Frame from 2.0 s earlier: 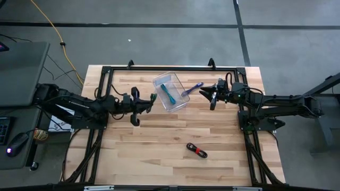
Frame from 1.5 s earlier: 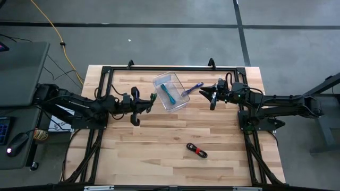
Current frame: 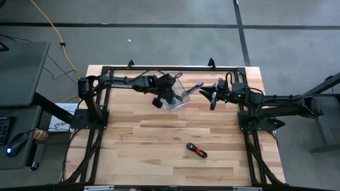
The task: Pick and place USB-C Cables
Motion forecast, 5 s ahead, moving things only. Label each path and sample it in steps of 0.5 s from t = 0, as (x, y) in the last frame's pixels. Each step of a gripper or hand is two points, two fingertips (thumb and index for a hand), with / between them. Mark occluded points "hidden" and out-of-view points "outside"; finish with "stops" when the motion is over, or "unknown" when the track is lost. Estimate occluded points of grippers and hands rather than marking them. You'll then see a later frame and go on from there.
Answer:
teal coiled cable: (168, 94) (168, 94) (168, 95) (167, 95) (166, 96) (165, 97) stops
hand on the left: outside (147, 190)/(151, 188) (141, 190)/(145, 188) (138, 190)/(143, 188) (141, 190)/(146, 189) (144, 190)/(149, 189) (145, 190)/(150, 189) stops
robot's left gripper: (171, 93)/(171, 93) (171, 91)/(171, 91) (172, 94)/(172, 94) (170, 99)/(170, 99) (167, 101)/(167, 101) (169, 94)/(169, 94) stops

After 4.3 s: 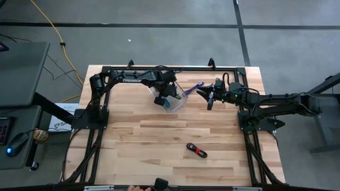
robot's left gripper: (169, 94)/(169, 94) (169, 92)/(169, 94) (169, 92)/(168, 95) (169, 90)/(168, 94) (168, 89)/(167, 92) (169, 88)/(168, 92) (169, 88)/(167, 91) (168, 84)/(167, 87) (164, 74)/(164, 78) (151, 86)/(151, 90) (143, 89)/(143, 92)

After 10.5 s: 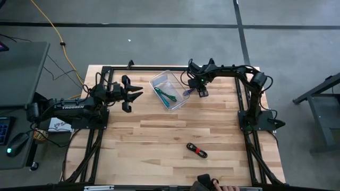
purple coiled cable: (193, 89) (194, 88) (196, 87) (209, 89) (208, 84) (204, 79) stops
hand on the right: (211, 190)/(215, 181) (212, 190)/(217, 184) (217, 190)/(222, 185) outside outside outside outside outside outside outside outside
robot's right gripper: (198, 90)/(197, 86) (199, 89)/(198, 88) (202, 88)/(202, 88) (215, 89)/(215, 89) (204, 88)/(204, 88) (201, 82)/(201, 82) stops

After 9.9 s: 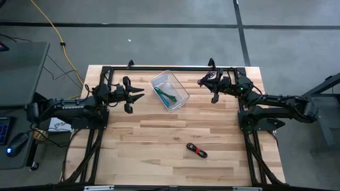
purple coiled cable: (206, 78) (207, 76) (188, 81) (175, 85) (169, 88) stops
robot's right gripper: (201, 81)/(201, 81) (201, 80)/(201, 80) (188, 84)/(188, 84) (171, 93)/(171, 93) (170, 93)/(170, 93) (171, 93)/(172, 92) (170, 94)/(172, 92) (175, 87)/(178, 82) (195, 91)/(197, 85) (204, 91)/(206, 85) (204, 91)/(205, 85)

